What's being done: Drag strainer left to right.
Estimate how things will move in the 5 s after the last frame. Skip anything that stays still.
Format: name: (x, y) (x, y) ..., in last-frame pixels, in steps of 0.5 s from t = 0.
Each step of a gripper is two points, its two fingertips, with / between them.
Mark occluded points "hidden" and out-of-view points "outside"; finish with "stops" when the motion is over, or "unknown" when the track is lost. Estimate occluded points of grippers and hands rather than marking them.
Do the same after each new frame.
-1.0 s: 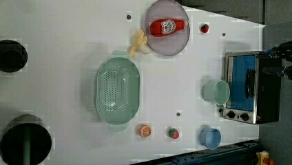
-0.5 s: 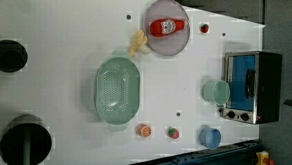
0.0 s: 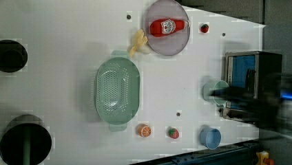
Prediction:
green oval strainer: (118, 91) (118, 91) (120, 92) (123, 93) (129, 93) (138, 92) (150, 89) (170, 90) (183, 88) (193, 88) (196, 88)
black robot gripper: (210, 93)/(226, 114) (138, 102)/(152, 123) (128, 94)/(137, 116) (126, 90)/(131, 112) (132, 86)/(136, 107) (144, 82)/(146, 103) (158, 77)/(158, 98) (175, 79)/(175, 97) (188, 78)/(188, 97) (198, 78)/(198, 96) (202, 79)/(206, 97)

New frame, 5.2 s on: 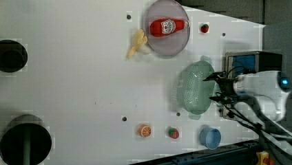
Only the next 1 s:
black robot gripper: (203, 80)/(209, 98) (237, 73)/(245, 94) (271, 95)/(280, 117)

